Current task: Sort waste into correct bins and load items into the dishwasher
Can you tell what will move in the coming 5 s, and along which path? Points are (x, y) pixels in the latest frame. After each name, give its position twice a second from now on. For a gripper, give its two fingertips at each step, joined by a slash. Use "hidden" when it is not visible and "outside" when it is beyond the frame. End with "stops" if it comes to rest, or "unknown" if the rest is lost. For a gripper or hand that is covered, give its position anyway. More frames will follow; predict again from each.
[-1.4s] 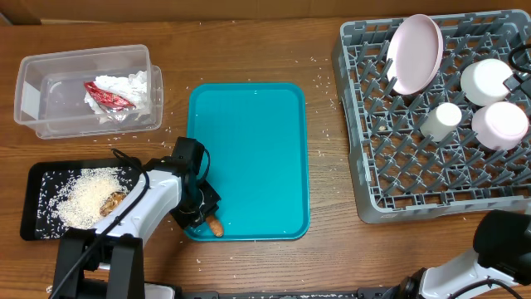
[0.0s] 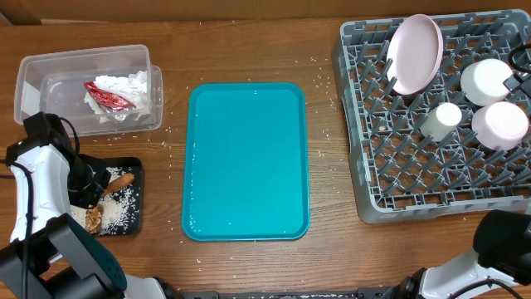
robot's left gripper: (101, 200)/(106, 190) (108, 208)/(115, 195) (111, 253)/(137, 207) (112, 255)/(138, 210) (114, 233)/(145, 193) (148, 170)/(182, 155) (154, 173)/(187, 168) (147, 177)/(188, 174) stops

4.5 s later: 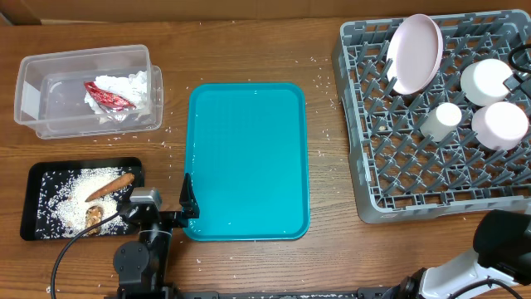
robot's right gripper: (515, 92)/outside (515, 92)/outside (515, 92)/outside (526, 68)/outside (510, 33)/outside (416, 86)/(460, 100) (395, 147)/(435, 150) (388, 161)/(425, 161) (388, 163)/(425, 162) (391, 164)/(427, 168) (391, 164)/(427, 168)

